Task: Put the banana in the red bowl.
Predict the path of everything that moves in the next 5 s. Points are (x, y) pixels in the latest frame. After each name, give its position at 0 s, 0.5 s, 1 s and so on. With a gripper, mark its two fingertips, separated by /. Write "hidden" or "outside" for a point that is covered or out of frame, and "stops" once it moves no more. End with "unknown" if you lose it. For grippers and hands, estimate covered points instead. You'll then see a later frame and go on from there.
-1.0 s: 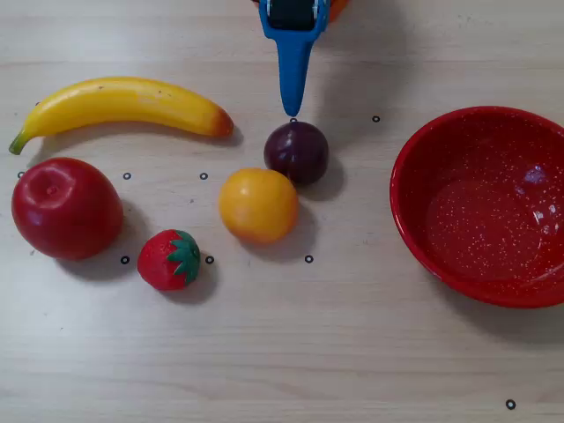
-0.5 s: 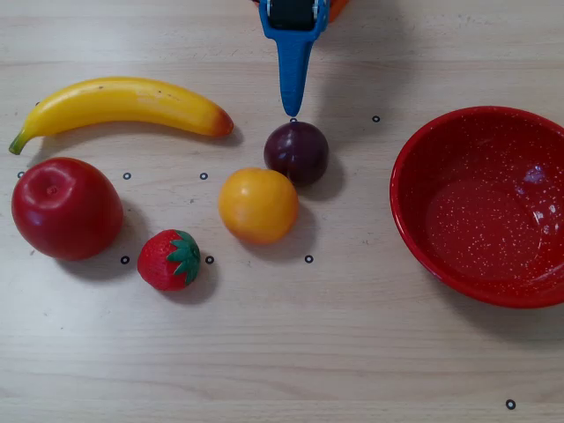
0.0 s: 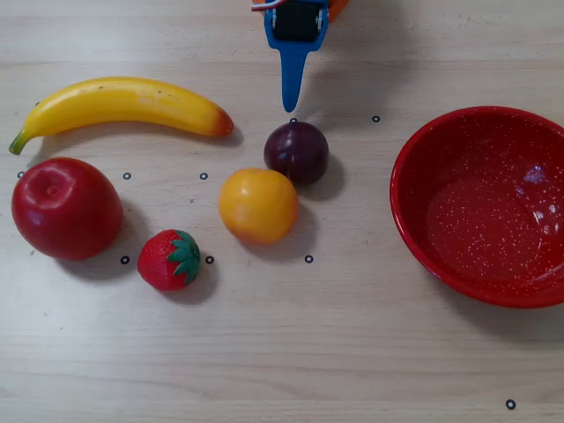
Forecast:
blue robot gripper: (289, 111)/(290, 108) (266, 88)/(268, 85) (215, 72)/(218, 69) (160, 86)/(164, 71) (127, 112)/(140, 47) (109, 129)/(126, 57) (115, 139)/(123, 69) (125, 150)/(131, 81) (125, 150)/(129, 83) (136, 144)/(132, 83) (141, 136)/(135, 82)

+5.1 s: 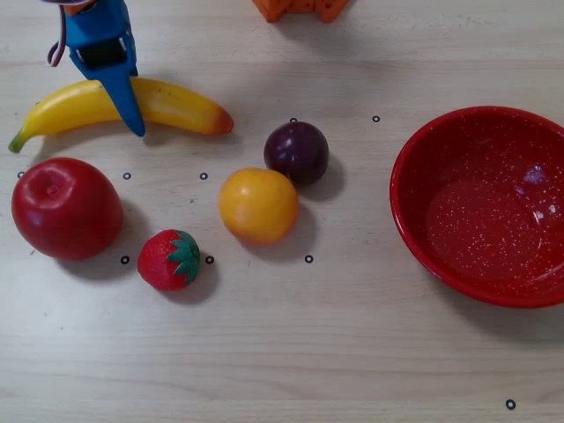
yellow banana: (123, 106) (123, 97) (138, 80) (156, 61) (257, 59) (480, 82) (506, 141) (517, 183) (518, 188) (511, 180) (510, 178)
blue robot gripper: (141, 135)/(135, 82) (141, 123)/(134, 80) (157, 112)/(154, 71) (177, 100)/(180, 60) (278, 99)/(265, 57) (498, 115)/(441, 69) (524, 167)/(464, 137) (539, 182)/(467, 162) (482, 147)/(446, 139) (404, 122)/(399, 120) (352, 120)/(350, 117)

